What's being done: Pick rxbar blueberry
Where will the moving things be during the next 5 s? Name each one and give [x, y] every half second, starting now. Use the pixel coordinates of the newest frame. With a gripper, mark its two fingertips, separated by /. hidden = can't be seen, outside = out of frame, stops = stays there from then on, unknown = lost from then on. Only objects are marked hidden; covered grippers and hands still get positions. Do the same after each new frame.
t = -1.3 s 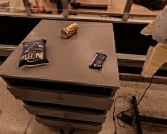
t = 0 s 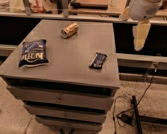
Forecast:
robot gripper: [119, 19]/[138, 50] [114, 24]/[137, 51] [108, 29]/[136, 53] [101, 36]/[134, 55] [89, 49]/[126, 60] [83, 50]/[120, 62] [79, 50]/[115, 62] [77, 49]/[112, 59] [79, 48]/[113, 60] [82, 50]/[113, 61] [83, 53]/[113, 63]

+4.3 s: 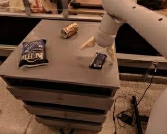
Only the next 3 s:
dark blue snack bar: [98, 61] [98, 61] [98, 61] [97, 61] [93, 60] [91, 57] [88, 53]
robot gripper: [81, 49]/[114, 61] [83, 52]/[113, 63] [88, 56]/[112, 63] [92, 58]/[108, 63] [89, 56]/[100, 60] [87, 53]/[98, 58] [83, 48]/[96, 53]

